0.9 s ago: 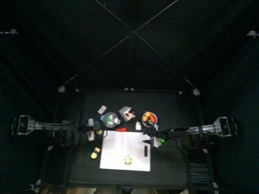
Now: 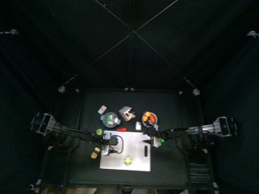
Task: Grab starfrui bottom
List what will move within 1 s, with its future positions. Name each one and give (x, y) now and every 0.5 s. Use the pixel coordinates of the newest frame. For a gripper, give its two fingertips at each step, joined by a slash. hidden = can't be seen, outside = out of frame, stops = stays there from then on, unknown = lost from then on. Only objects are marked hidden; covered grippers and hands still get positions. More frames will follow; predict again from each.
left gripper: (118, 152)/(119, 144) (124, 162)/(127, 154) (127, 164)/(130, 157)

